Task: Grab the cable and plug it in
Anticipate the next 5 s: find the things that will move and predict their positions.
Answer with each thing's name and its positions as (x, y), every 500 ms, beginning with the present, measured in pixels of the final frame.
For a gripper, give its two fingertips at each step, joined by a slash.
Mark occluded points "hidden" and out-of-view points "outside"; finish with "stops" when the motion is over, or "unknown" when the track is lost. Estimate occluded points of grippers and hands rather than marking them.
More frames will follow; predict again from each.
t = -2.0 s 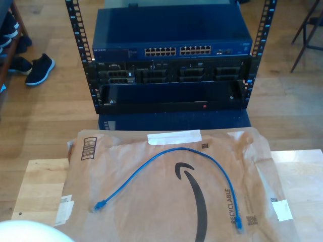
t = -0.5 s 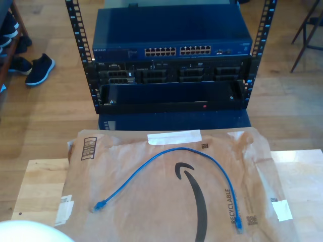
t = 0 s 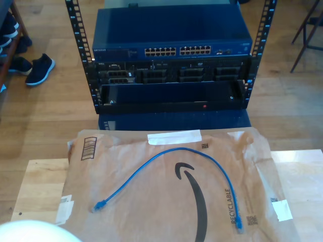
blue ethernet cable: (176, 177) (176, 177) (176, 177) (176, 177) (176, 177) (176, 177) (177, 179) (215, 181) (242, 175) (233, 170) (230, 169)
robot's left gripper: outside outside outside (26, 235)/(31, 203) (51, 228)/(55, 199) (61, 232)/(64, 204) (60, 232)/(64, 203) (71, 213)/(72, 185) (140, 126)/(141, 102) (160, 111)/(165, 88) (162, 107)/(165, 91)
robot's right gripper: outside outside (318, 175)/outside (154, 170)/(166, 198) (123, 181)/(135, 209) (116, 176)/(130, 200) (124, 182)/(135, 198) (141, 172)/(142, 174) (210, 149)/(210, 152) (199, 122)/(199, 125) (199, 126)/(199, 129)

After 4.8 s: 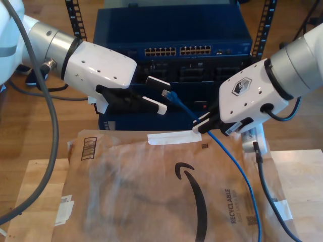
blue ethernet cable: (230, 168) (230, 169) (229, 169) (229, 170) (227, 169) (218, 164) (208, 158) (200, 154) (194, 150) (195, 152) (197, 153)
robot's left gripper: (160, 107)/(164, 89) (164, 107)/(166, 98) (168, 100)/(169, 94) (166, 101)/(167, 96) (166, 104)/(167, 100) (168, 105)/(168, 103) (140, 97)/(141, 96) (131, 89)/(133, 89) (117, 78)/(120, 79) (118, 82)/(122, 83) (120, 85)/(124, 86)
robot's right gripper: (199, 127)/(199, 130) (199, 127)/(199, 130) (199, 128)/(199, 131) (199, 128)/(199, 131) (199, 128)/(199, 131) (199, 123)/(199, 135) (226, 50)/(218, 94) (186, 47)/(178, 95) (152, 71)/(148, 121) (140, 69)/(137, 116) (138, 71)/(135, 104)

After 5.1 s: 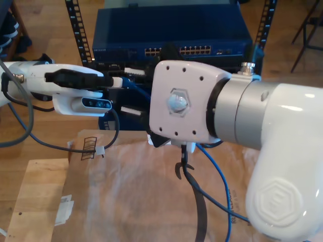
blue ethernet cable: (197, 154) (197, 154) (198, 154) (202, 154) (206, 154) (230, 158) (266, 165) (284, 169) (276, 170) (267, 169) (257, 166)
robot's left gripper: (120, 84)/(124, 85) (119, 85)/(122, 86) (120, 85)/(123, 86) (122, 85)/(126, 86) (111, 84)/(129, 89) (71, 108)/(86, 109) outside/(6, 221) outside outside outside outside
robot's right gripper: (132, 75)/(130, 107) (135, 73)/(133, 99) (134, 78)/(133, 94) (135, 78)/(133, 90) (134, 79)/(133, 85) (182, 63)/(180, 69) (270, 78)/(269, 82) (263, 104)/(263, 107) (263, 104)/(264, 108) (230, 96)/(231, 100) (225, 92)/(226, 96)

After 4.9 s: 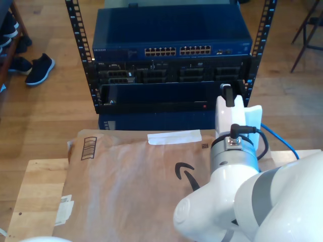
blue ethernet cable: (260, 166) (247, 165) (240, 162) (237, 158) (234, 151) (235, 143) (243, 141) (252, 141) (242, 141) (233, 135) (233, 131)
robot's right gripper: (227, 91)/(227, 95) (207, 89)/(207, 93) (204, 88)/(204, 92) (204, 85)/(204, 89) (192, 81)/(194, 85) (198, 67)/(199, 71) (212, 72)/(212, 76) (245, 62)/(245, 67) (219, 71)/(219, 75) (212, 60)/(212, 64) (217, 57)/(217, 60)

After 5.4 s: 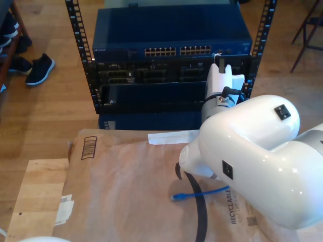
robot's right gripper: (218, 60)/(217, 63) (218, 60)/(217, 63) (216, 57)/(216, 60) (217, 54)/(217, 57) (214, 55)/(214, 58) (214, 56)/(214, 58) (215, 55)/(215, 58) (214, 54)/(214, 57) stops

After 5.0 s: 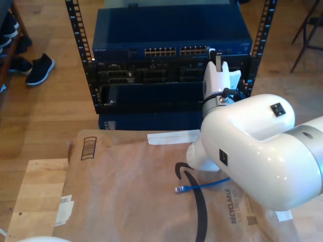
robot's right gripper: (213, 54)/(212, 57) (211, 55)/(211, 57) (208, 55)/(208, 58) (207, 53)/(206, 56) (216, 59)/(214, 71) (217, 59)/(223, 83) (292, 90)/(314, 114) outside outside outside outside

